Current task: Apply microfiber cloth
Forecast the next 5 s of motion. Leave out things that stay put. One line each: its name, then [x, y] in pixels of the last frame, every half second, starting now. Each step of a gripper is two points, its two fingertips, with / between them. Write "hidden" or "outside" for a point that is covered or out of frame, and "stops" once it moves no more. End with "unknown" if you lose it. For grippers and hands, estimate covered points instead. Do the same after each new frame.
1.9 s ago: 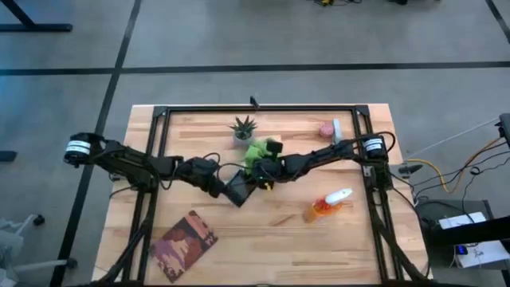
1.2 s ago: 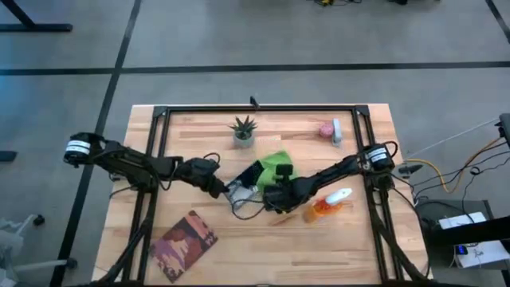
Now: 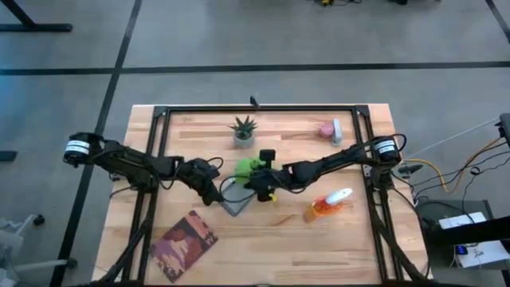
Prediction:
green microfiber cloth: [249, 171] [253, 173] [254, 180] [244, 198] [242, 192] [242, 188] [241, 182] [247, 179] [254, 170] [255, 171] [266, 161]
black tablet: [243, 192] [243, 194] [244, 195] [248, 190] [245, 189] [244, 190] [245, 190] [252, 187] [255, 180] stops
left gripper: [222, 202]/[225, 198] [222, 203]/[224, 198] [223, 203]/[225, 198] [227, 201]/[228, 196] [223, 201]/[225, 197] [217, 204]/[219, 201] [224, 200]/[226, 196] [228, 206]/[230, 202] [226, 206]/[228, 199] [229, 197]/[230, 182] [238, 201]/[240, 192]
right gripper: [246, 181]/[247, 176] [253, 183]/[254, 178] [257, 188]/[257, 183] [248, 199]/[247, 195] [244, 193]/[243, 188] [243, 189]/[243, 184] [242, 186]/[242, 181] [246, 183]/[248, 179] [254, 176]/[257, 172] [253, 179]/[256, 175] [262, 171]/[265, 168]

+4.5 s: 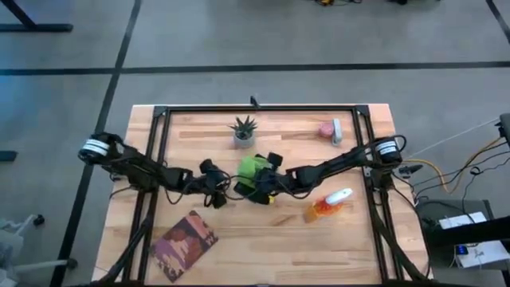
green microfiber cloth: [255, 171] [266, 161] [269, 159] [267, 164] [267, 166] [267, 165] [263, 164] [255, 165] [259, 162] [261, 161] [253, 166]
left gripper: [229, 197]/[230, 182] [238, 201]/[240, 192] [243, 189]/[244, 183] [246, 178]/[247, 170] [249, 185]/[250, 177] [252, 191]/[252, 183] [255, 195]/[254, 185] stops
right gripper: [253, 179]/[256, 175] [262, 171]/[265, 168] [264, 170]/[267, 167] [261, 175]/[264, 172] [261, 178]/[264, 174] [261, 177]/[264, 173] [258, 175]/[261, 171] [252, 175]/[255, 171] [255, 173]/[258, 169] [258, 173]/[261, 168] [253, 177]/[254, 173]

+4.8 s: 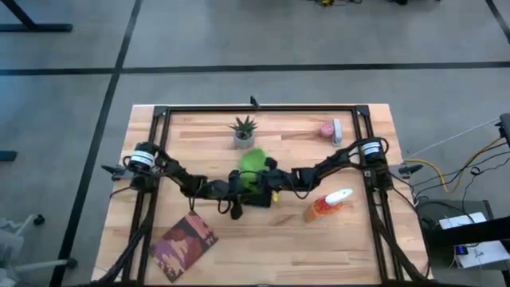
green microfiber cloth: [254, 169] [251, 162] [259, 156] [250, 169] [244, 175] [251, 171] [241, 172] [244, 168] [252, 165] [249, 172] [247, 178]
black tablet: [257, 184] [257, 182] [257, 187] [254, 193] [251, 196] [247, 196] [246, 194] stops
left gripper: [252, 197]/[252, 187] [252, 195]/[251, 185] [249, 197]/[250, 189] [247, 203]/[249, 195] [242, 204]/[244, 196] [237, 202]/[239, 194] stops
right gripper: [254, 180]/[256, 175] [250, 173]/[253, 169] [258, 165]/[261, 161] [251, 176]/[253, 172] [245, 183]/[246, 178] [250, 179]/[252, 174] [241, 181]/[242, 177] [243, 178]/[245, 173] [251, 175]/[254, 171] [250, 183]/[253, 179] [247, 190]/[250, 186]

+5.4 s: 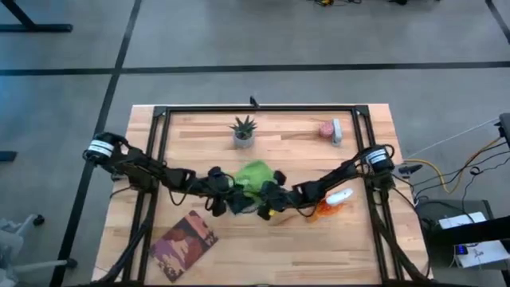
green microfiber cloth: [256, 179] [279, 167] [249, 185] [253, 184] [277, 171] [284, 168] [283, 168] [281, 169] [280, 172] [278, 174] [275, 177]
orange spray bottle: [327, 206] [329, 211] [330, 212] [330, 213] [333, 217] stops
left gripper: [234, 199]/[235, 191] [233, 198]/[234, 190] [233, 197]/[234, 189] [233, 197]/[234, 189] [233, 197]/[234, 189] [232, 198]/[233, 190] [218, 187]/[218, 177] [226, 201]/[226, 195] [233, 194]/[232, 187] [240, 188]/[239, 179] [239, 185]/[238, 175]
right gripper: [257, 192]/[260, 188] [278, 179]/[281, 176] [249, 197]/[252, 193] [255, 196]/[257, 192] [277, 186]/[280, 183] [283, 181]/[286, 178] [283, 181]/[286, 178] [281, 182]/[284, 179] [280, 184]/[283, 181] [279, 187]/[282, 183] [276, 189]/[278, 185]

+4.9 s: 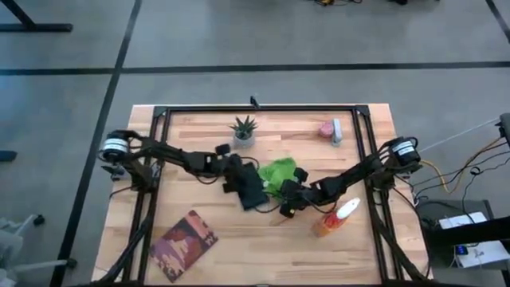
green microfiber cloth: [277, 176] [266, 180] [255, 180] [245, 179] [248, 172] [261, 164] [262, 167] [245, 180] [270, 173] [267, 178] [249, 188]
black tablet: [250, 187] [236, 189] [236, 189] [241, 190] [245, 188] [248, 188] [247, 190] [249, 192] stops
left gripper: [245, 183]/[244, 172] [216, 193]/[216, 184] [217, 198]/[217, 188] [225, 201]/[226, 189] [232, 201]/[232, 190] stops
right gripper: [278, 189]/[280, 185] [267, 190]/[270, 186] [257, 190]/[260, 186] [247, 190]/[250, 186] [248, 184]/[251, 180] [257, 177]/[261, 174] [262, 179]/[266, 175] [249, 193]/[252, 189] [273, 186]/[276, 183] [269, 190]/[273, 186] [252, 203]/[255, 199]

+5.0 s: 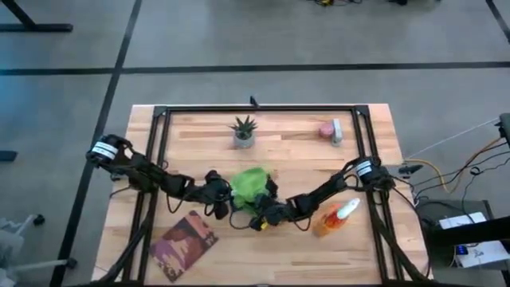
green microfiber cloth: [249, 188] [261, 192] [280, 178] [264, 183] [265, 181] [275, 172] [239, 175] [261, 160] [262, 169] [268, 171] [270, 179]
left gripper: [233, 200]/[233, 191] [233, 199]/[233, 189] [233, 198]/[233, 189] [233, 198]/[233, 189] [233, 198]/[233, 189] [233, 198]/[233, 189] [233, 198]/[233, 189] [233, 198]/[233, 189] [233, 198]/[233, 190] [231, 196]/[229, 188] [229, 188]/[228, 179]
right gripper: [252, 203]/[255, 199] [267, 207]/[270, 203] [284, 192]/[288, 189] [265, 197]/[269, 193] [268, 195]/[271, 191] [275, 184]/[278, 181] [243, 186]/[245, 181] [261, 173]/[264, 169] [263, 182]/[266, 178] [271, 183]/[273, 179] [276, 191]/[278, 187]

